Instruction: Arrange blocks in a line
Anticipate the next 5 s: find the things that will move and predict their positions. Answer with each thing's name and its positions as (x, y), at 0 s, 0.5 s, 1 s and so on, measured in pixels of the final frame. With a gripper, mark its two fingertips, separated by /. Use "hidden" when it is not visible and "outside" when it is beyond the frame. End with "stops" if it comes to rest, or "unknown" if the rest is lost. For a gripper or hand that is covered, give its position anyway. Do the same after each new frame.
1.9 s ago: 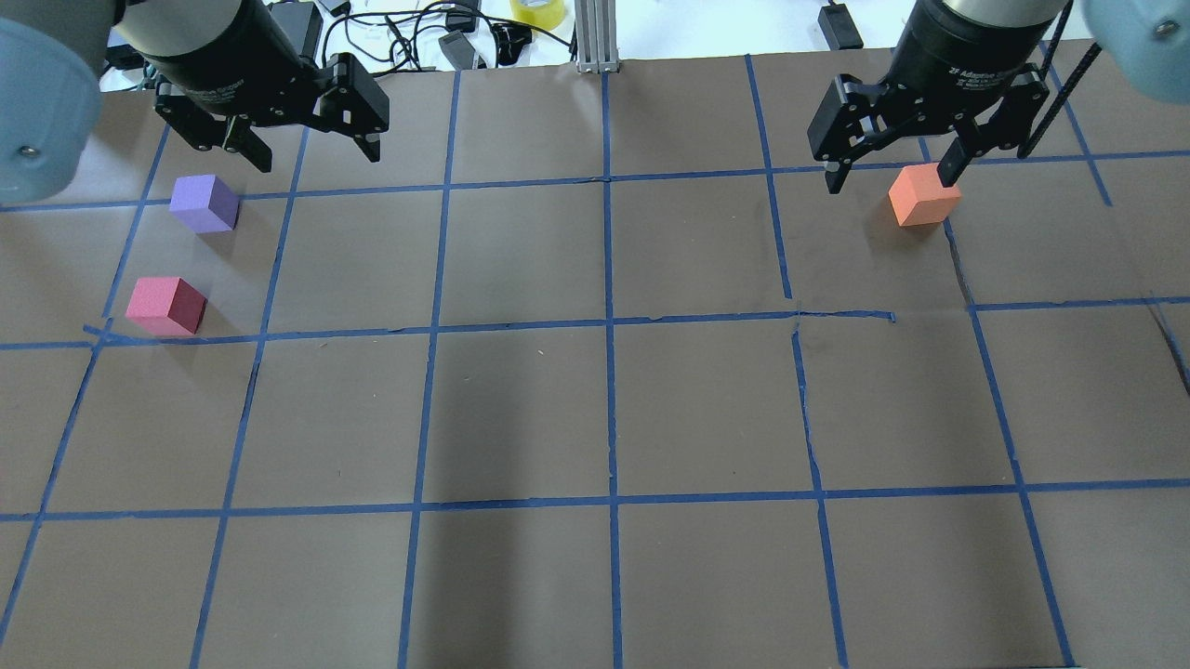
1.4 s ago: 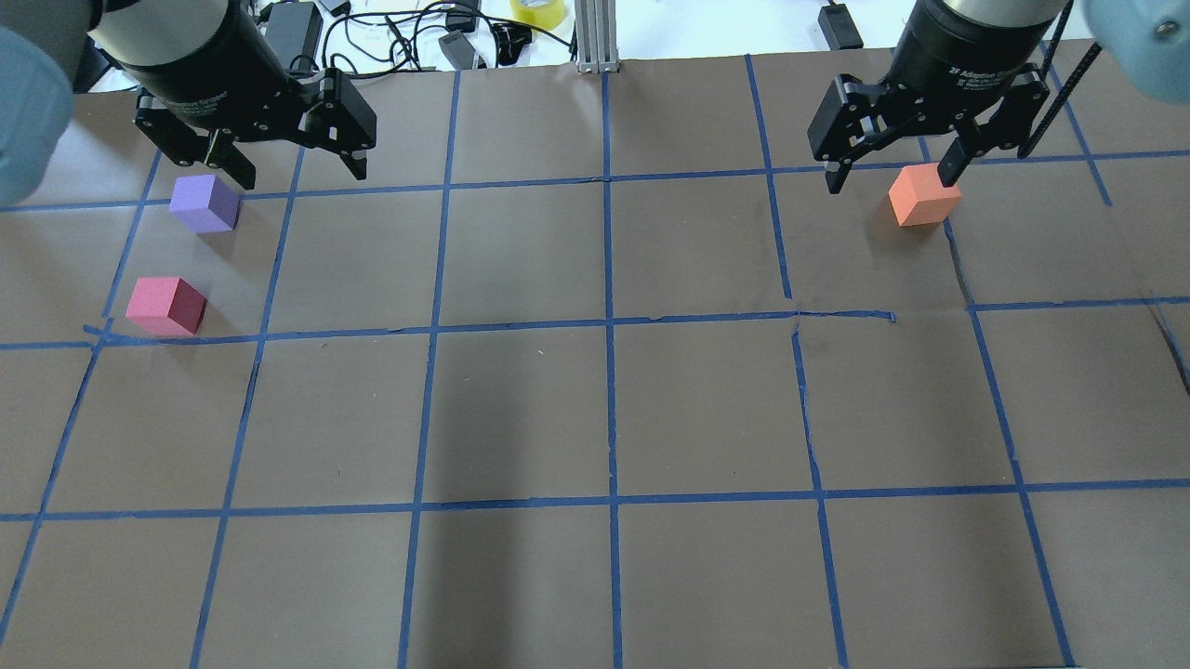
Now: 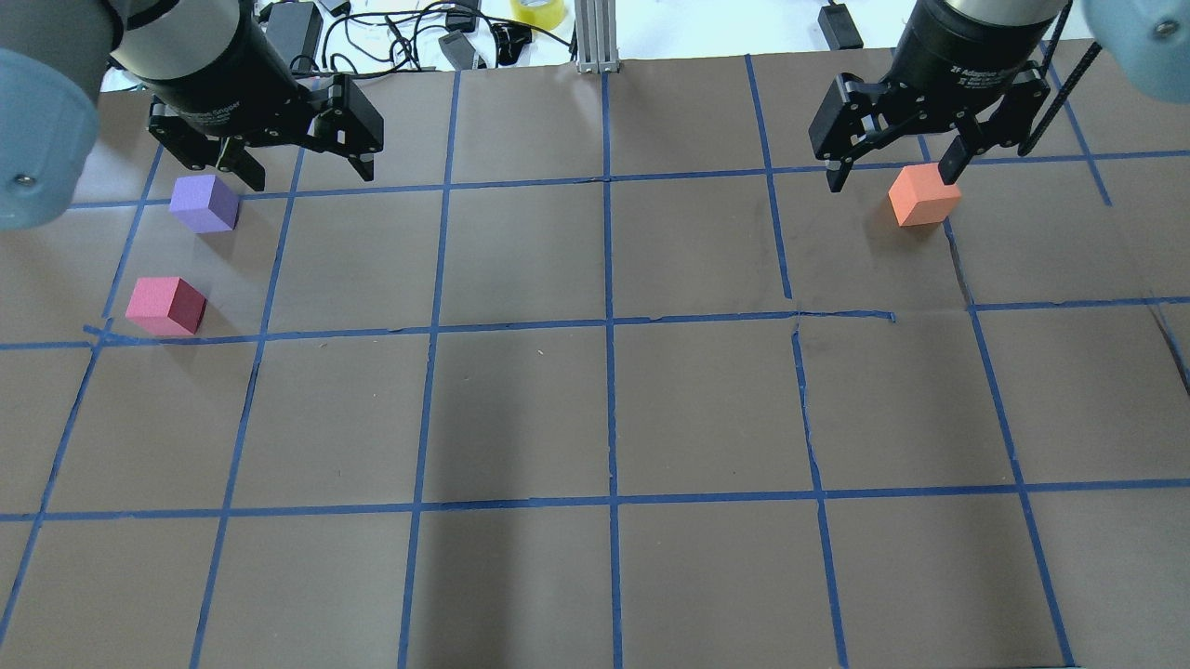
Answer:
orange cube: (924, 195) (924, 195) (924, 195) (924, 195) (924, 195) (924, 195) (924, 195) (924, 195) (924, 195) (902, 190) (855, 178)
robot's right gripper: (837, 183)/(939, 177) (842, 180)/(946, 174) (849, 181)/(951, 175) (935, 167)/(1035, 161) (947, 172)/(1033, 166) (925, 176)/(999, 174) (907, 179)/(975, 176) (906, 189)/(969, 185) (897, 198)/(957, 192) (906, 194)/(944, 190) (882, 172)/(923, 168)

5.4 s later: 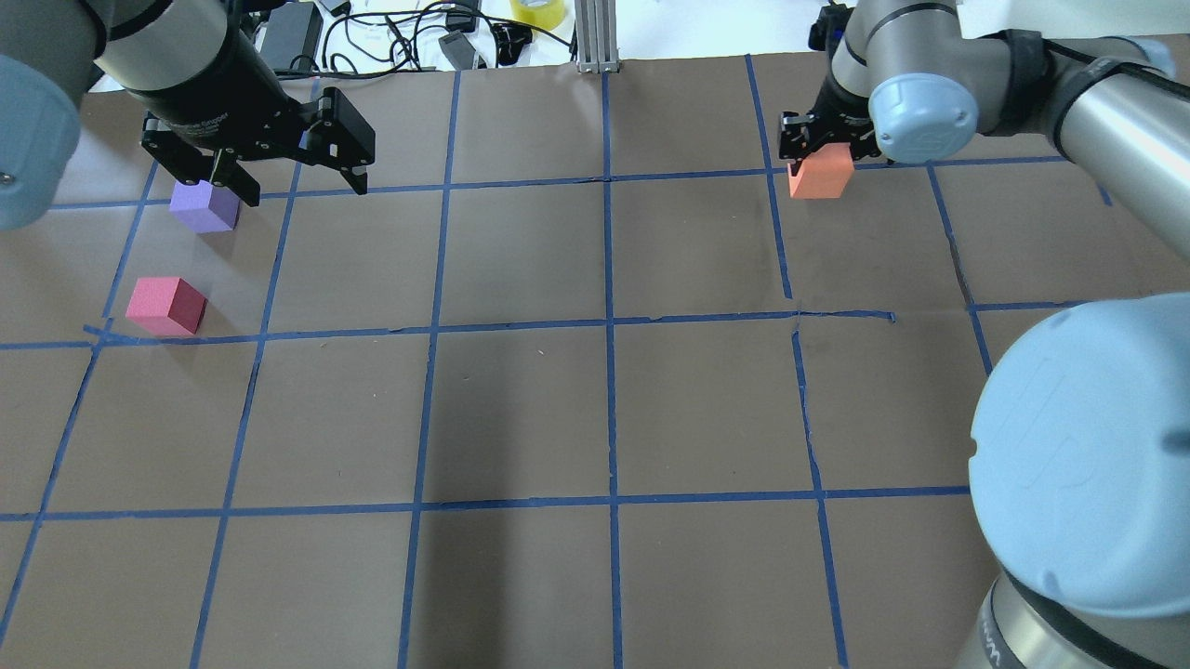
orange cube: (820, 169) (715, 197) (635, 224) (589, 238) (577, 243) stops
robot's left gripper: (263, 198)/(360, 185) (266, 197)/(363, 184) (267, 197)/(364, 184) (267, 197)/(364, 185) (267, 197)/(364, 184) (265, 197)/(362, 185) (266, 189)/(363, 177) (274, 171)/(368, 153) (411, 165)/(487, 143) (503, 194)/(570, 179) (528, 221)/(589, 208)
robot's right gripper: (796, 169)/(839, 169) (674, 201)/(716, 205) (604, 230)/(645, 233) (566, 239)/(605, 241) (560, 247)/(600, 247) (551, 232)/(613, 233) (601, 182)/(671, 185) (711, 165)/(790, 153) (791, 206)/(877, 194) (799, 218)/(888, 205) (808, 219)/(901, 206)

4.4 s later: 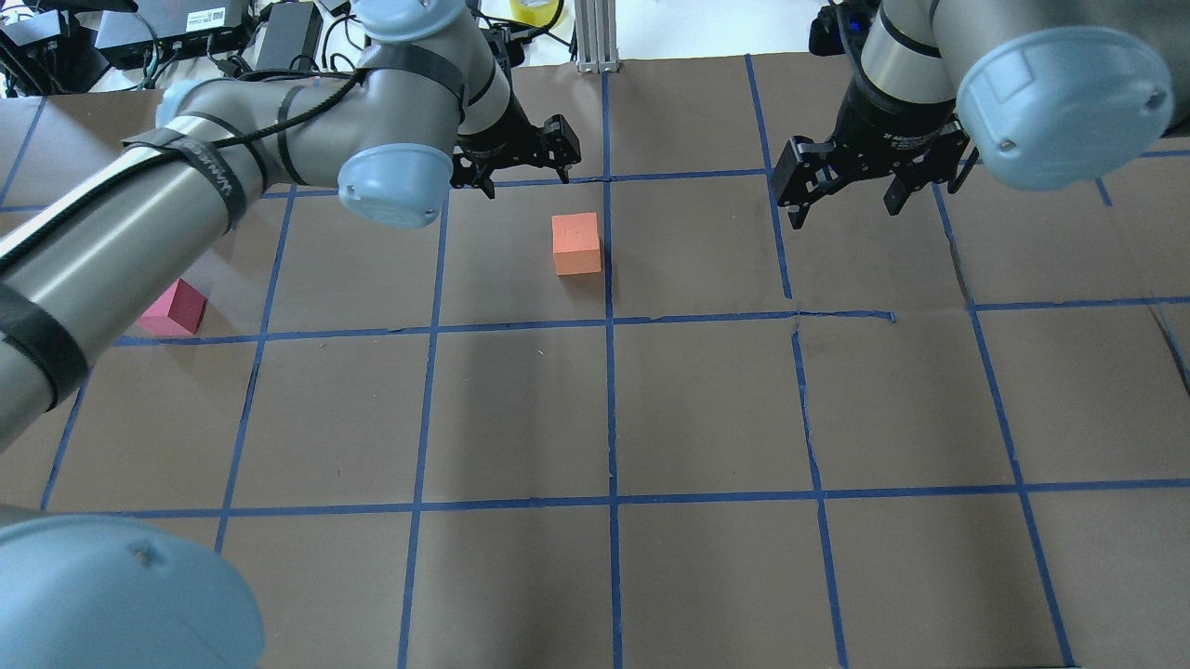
orange cube: (576, 243) (576, 243) (575, 243) (556, 231) (525, 216) (393, 186) (243, 183) (208, 203) (173, 223) (166, 234) (170, 240)
robot's left gripper: (493, 189)/(560, 174) (524, 218)/(586, 205) (539, 233)/(598, 220) (550, 242)/(592, 233) (510, 210)/(547, 203) (361, 174)/(399, 167) (225, 176)/(262, 172) (169, 196)/(204, 195) (159, 219)/(193, 217) (168, 229)/(202, 225) (167, 236)/(201, 234)
robot's right gripper: (798, 220)/(886, 208) (805, 213)/(896, 200) (814, 233)/(909, 220) (818, 232)/(915, 217) stops

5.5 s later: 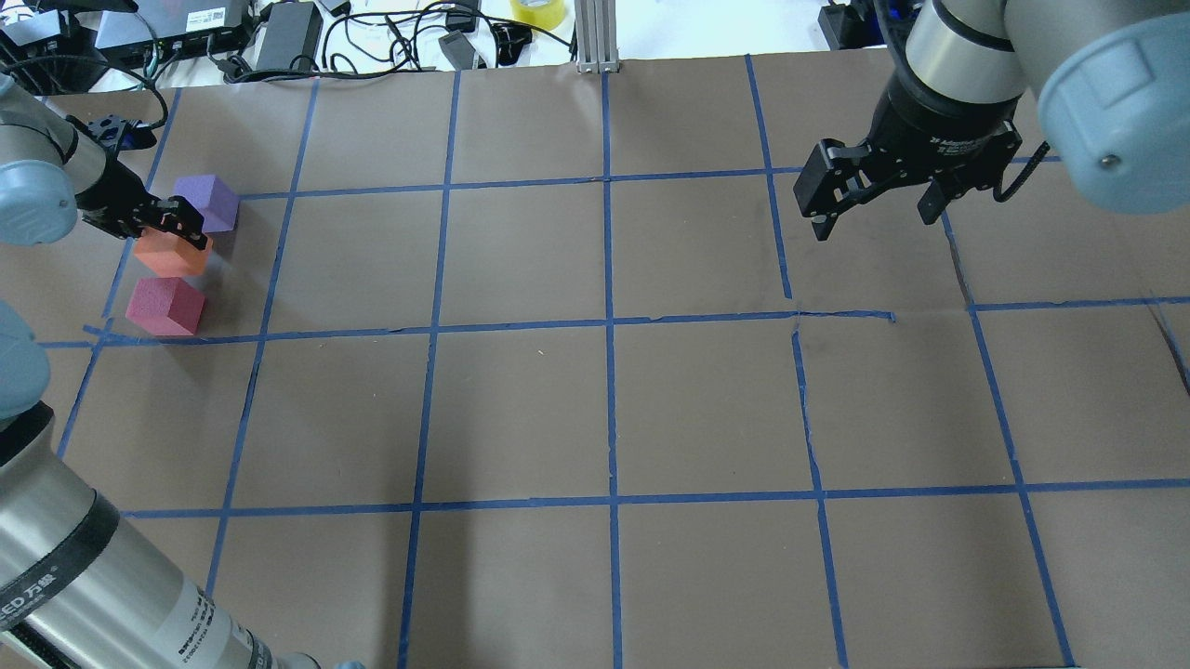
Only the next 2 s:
robot's left gripper: (170, 246)/(204, 244) (173, 252)/(208, 250) (161, 243)/(218, 239) (101, 212)/(175, 210) (89, 225)/(189, 211)

